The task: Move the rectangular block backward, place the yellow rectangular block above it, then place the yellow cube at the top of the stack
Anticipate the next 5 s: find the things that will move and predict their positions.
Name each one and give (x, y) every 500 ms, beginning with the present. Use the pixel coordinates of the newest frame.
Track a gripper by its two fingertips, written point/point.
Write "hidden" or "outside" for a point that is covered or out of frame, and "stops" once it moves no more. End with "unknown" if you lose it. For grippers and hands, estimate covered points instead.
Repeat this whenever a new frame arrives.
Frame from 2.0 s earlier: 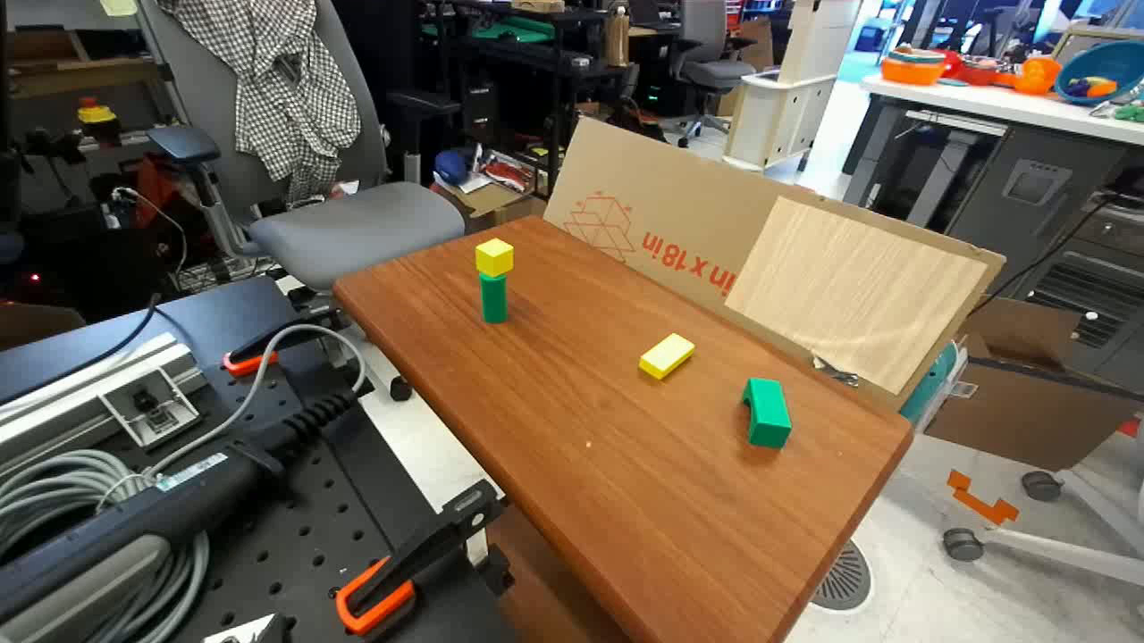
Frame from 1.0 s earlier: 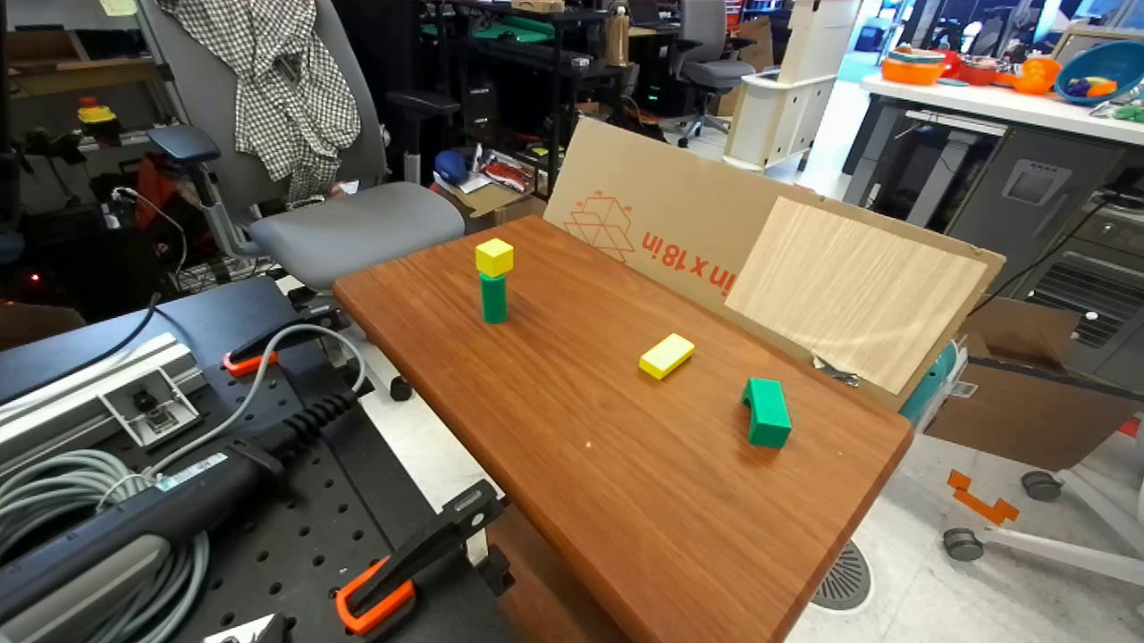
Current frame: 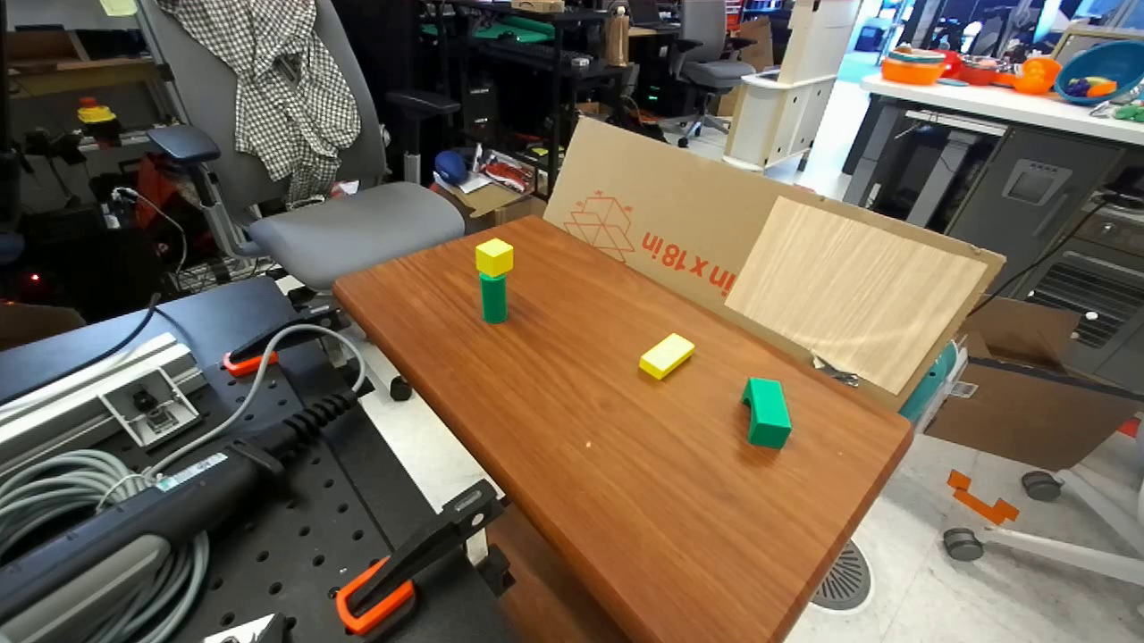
gripper: outside outside outside outside (562, 258)/(455, 204) (735, 392)/(616, 337) (791, 419)/(682, 371) (792, 399)/(692, 359) (816, 432)/(713, 398) (828, 448)/(727, 419) (820, 434)/(748, 418)

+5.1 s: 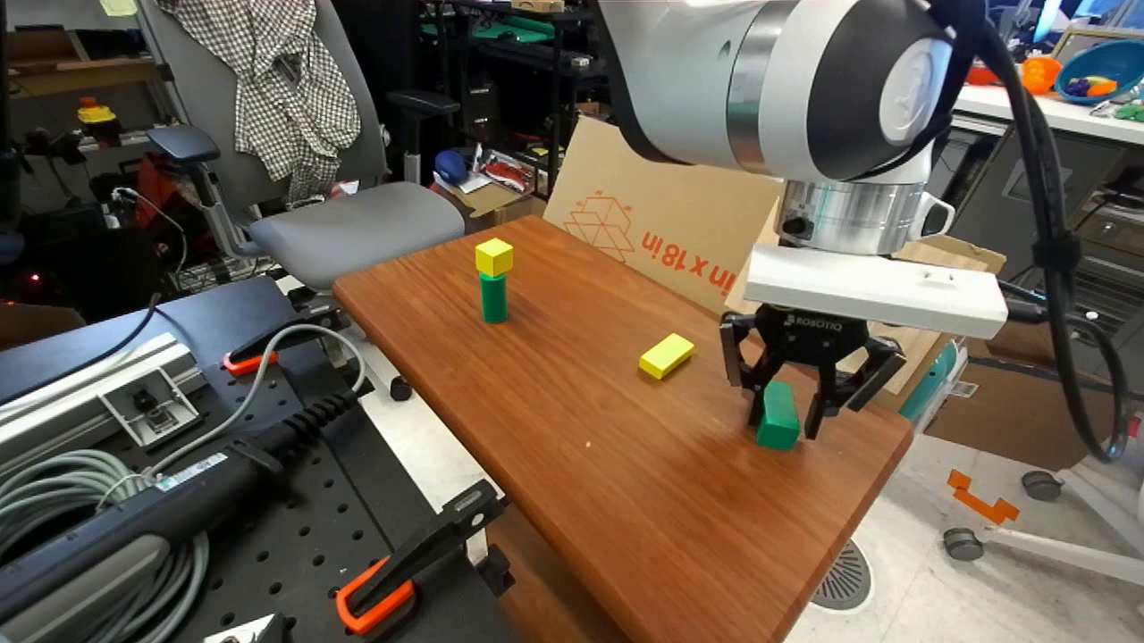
green arch block: (778, 414) (736, 422) (694, 429) (601, 439) (605, 420) stops
gripper: (808, 435)/(752, 422) (793, 434)/(758, 428) (720, 436)/(686, 437) (600, 451)/(569, 461) (617, 420)/(593, 440) (624, 420)/(600, 441) (622, 418)/(569, 452) (624, 403)/(543, 440) (677, 373)/(568, 381) (688, 332)/(582, 308) (697, 319)/(619, 278)

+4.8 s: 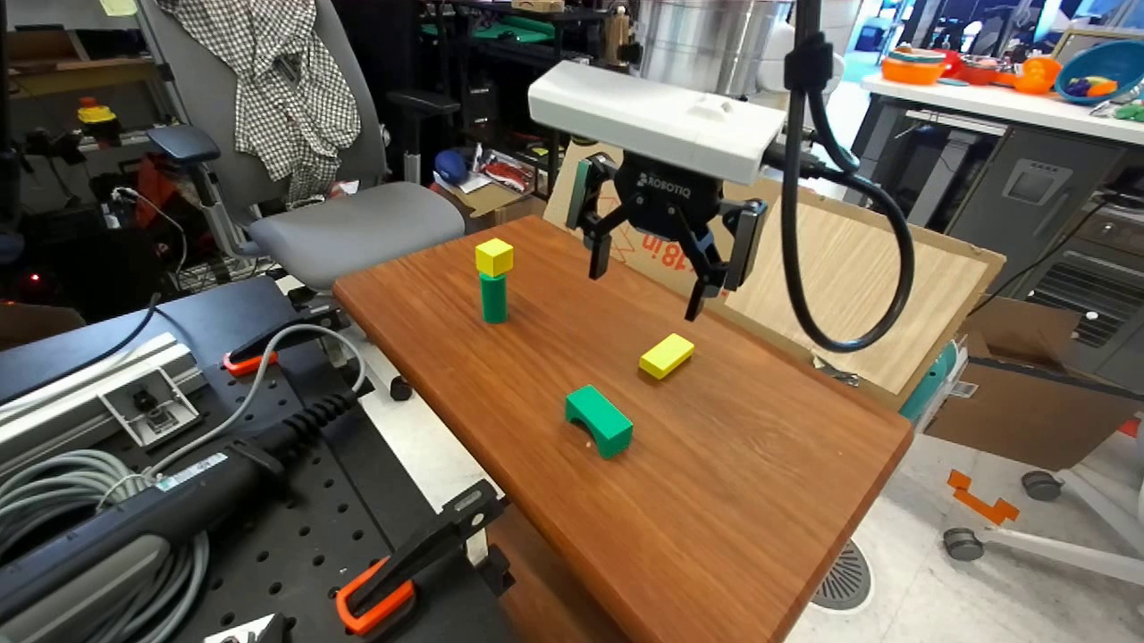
yellow rectangular block: (667, 355) (667, 355) (667, 355) (665, 354) (656, 349) (643, 345) (620, 363) (591, 389) (588, 381) (601, 377) (611, 396)
gripper: (688, 316)/(599, 280) (702, 335)/(635, 291) (693, 354)/(637, 311) (686, 373)/(642, 337) (680, 357)/(661, 341) (667, 346)/(645, 332) (643, 360)/(614, 351) (602, 380)/(570, 378) (590, 365)/(560, 372) (597, 356)/(573, 370) (605, 376)/(581, 392)

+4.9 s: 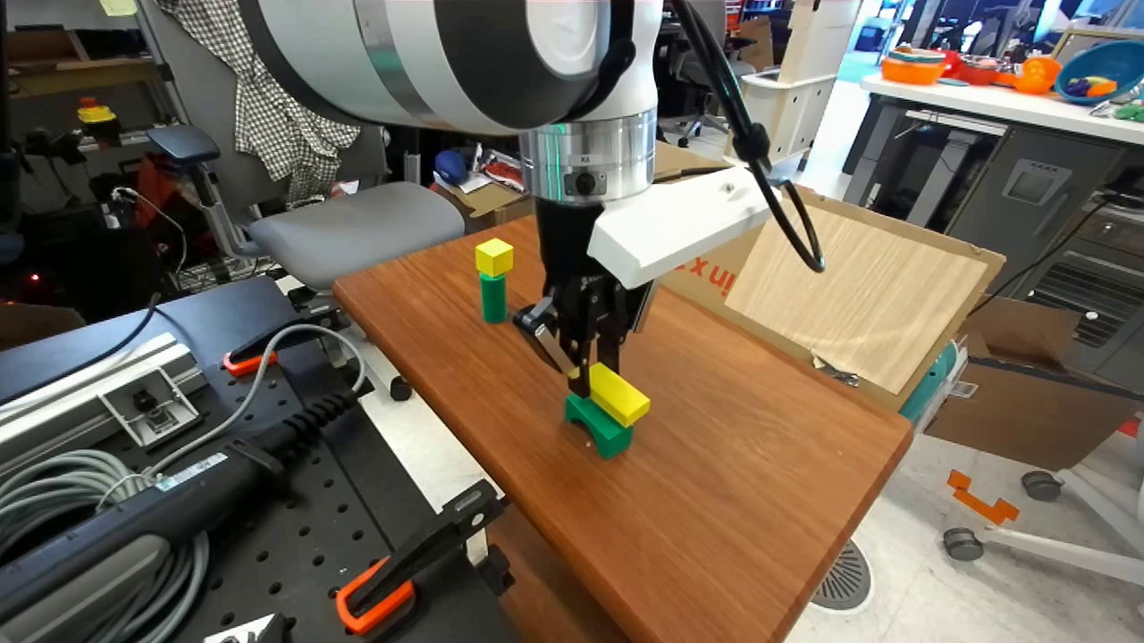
gripper: (605, 374)/(581, 390) (603, 383)/(579, 398) (604, 391)/(574, 409) (623, 373)/(546, 406) (607, 342)/(520, 364) (574, 323)/(483, 319) (551, 272)/(465, 251) (503, 250)/(434, 226) (482, 250)/(433, 224) (507, 264)/(466, 237) (503, 287)/(479, 270)

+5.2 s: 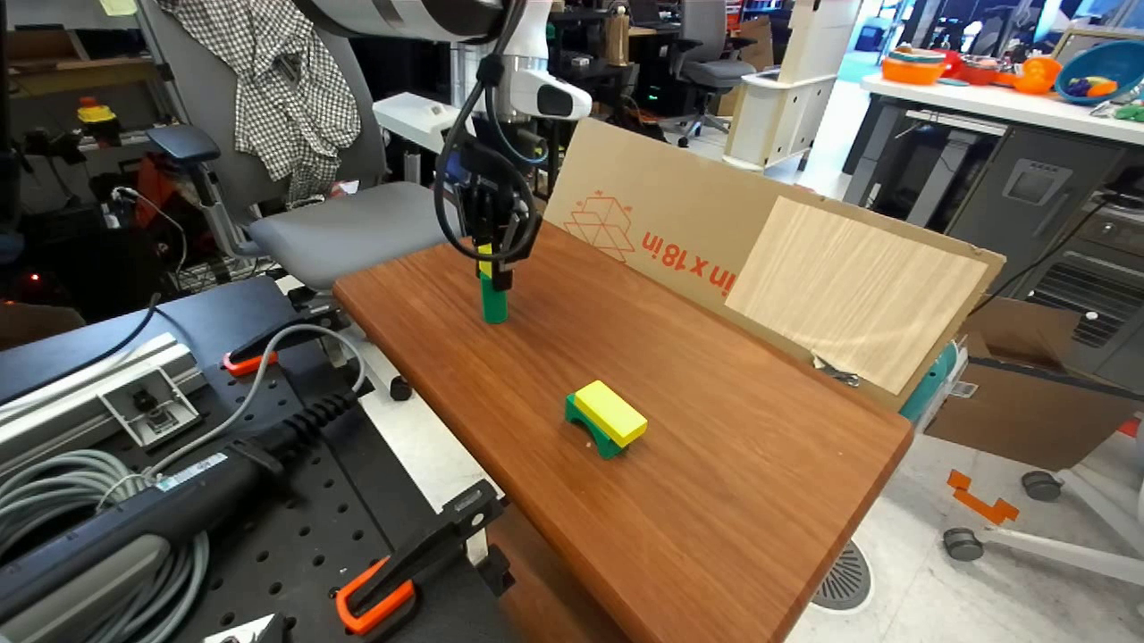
yellow cube: (493, 259) (505, 256) (506, 258) (504, 263) (504, 264) (504, 264) (502, 261) (509, 257) (561, 290) (620, 344) (630, 381)
gripper: (502, 287)/(486, 276) (514, 282)/(500, 272) (515, 284)/(501, 274) (514, 289)/(493, 274) (525, 287)/(486, 261) (523, 283)/(487, 259) (513, 275)/(498, 266) (522, 273)/(507, 265) (578, 306)/(558, 297) (650, 371)/(623, 357) (651, 409)/(621, 393)

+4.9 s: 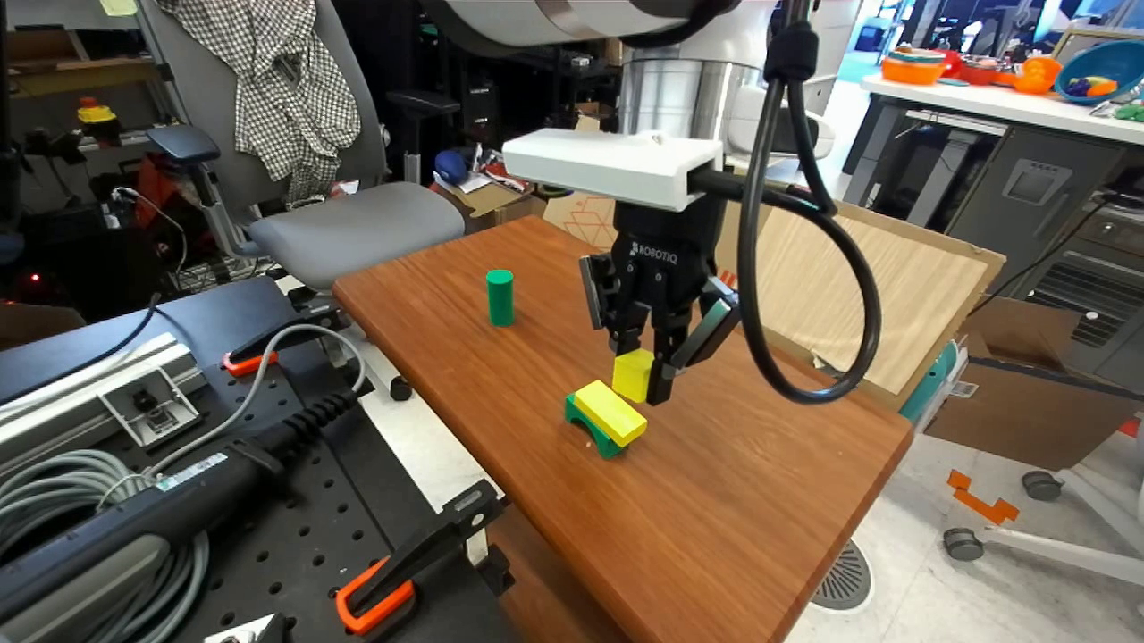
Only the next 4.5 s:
yellow cube: (636, 375) (613, 388) (593, 367) (607, 364) (619, 363) (618, 380) (605, 392) (603, 397) (609, 391) (617, 400)
gripper: (656, 400)/(627, 385) (633, 417)/(604, 401) (605, 391)/(577, 374) (627, 387)/(597, 369) (636, 387)/(605, 369) (638, 404)/(607, 385) (620, 419)/(591, 400) (621, 421)/(592, 402) (624, 413)/(595, 395) (641, 417)/(587, 384)

